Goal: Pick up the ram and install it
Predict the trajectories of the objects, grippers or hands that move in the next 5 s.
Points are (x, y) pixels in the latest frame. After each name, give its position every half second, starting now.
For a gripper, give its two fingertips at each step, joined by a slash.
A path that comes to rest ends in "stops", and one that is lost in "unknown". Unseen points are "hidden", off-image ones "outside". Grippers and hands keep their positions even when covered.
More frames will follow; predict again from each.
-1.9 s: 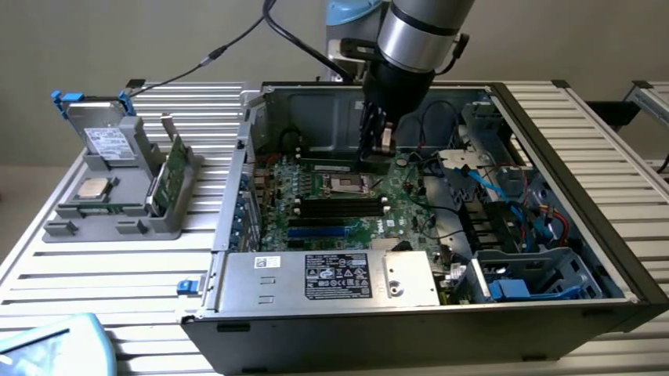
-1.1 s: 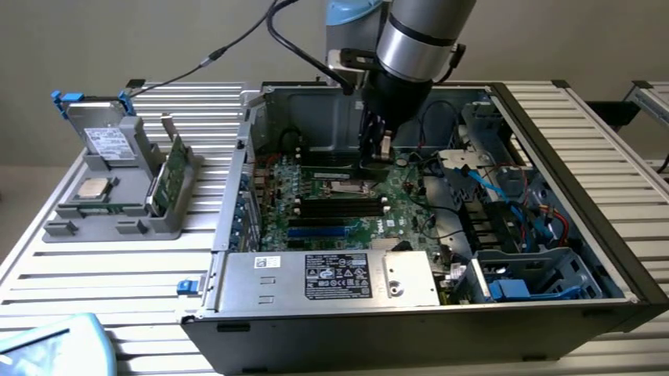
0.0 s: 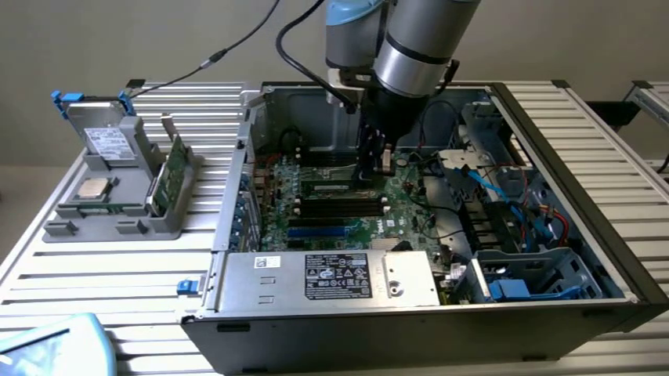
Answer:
green RAM stick: (344, 187) (345, 189) (346, 191) (345, 192) (345, 193) (344, 195) (344, 197) (344, 198) stops
gripper: (358, 183)/(358, 184) (360, 184)/(361, 186) (362, 186)/(362, 187) (360, 187)/(360, 188) (359, 189)/(359, 191) (359, 192)/(359, 193) (358, 193)/(359, 195) stops

